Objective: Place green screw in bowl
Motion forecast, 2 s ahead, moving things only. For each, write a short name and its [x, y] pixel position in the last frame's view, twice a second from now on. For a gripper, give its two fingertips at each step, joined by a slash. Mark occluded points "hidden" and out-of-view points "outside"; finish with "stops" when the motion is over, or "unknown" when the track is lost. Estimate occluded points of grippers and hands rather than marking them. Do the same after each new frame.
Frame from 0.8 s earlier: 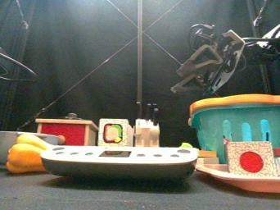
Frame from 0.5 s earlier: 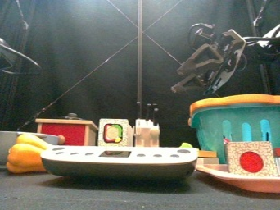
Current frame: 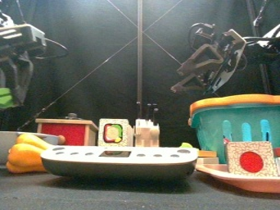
green-headed toy screw: [5, 99] [29, 109] [39, 118] [49, 137] [49, 137]
left gripper: [1, 105]/[18, 105] [25, 115]/[42, 114] [36, 125]/[51, 122] [38, 131]/[55, 124] [38, 131]/[55, 124]

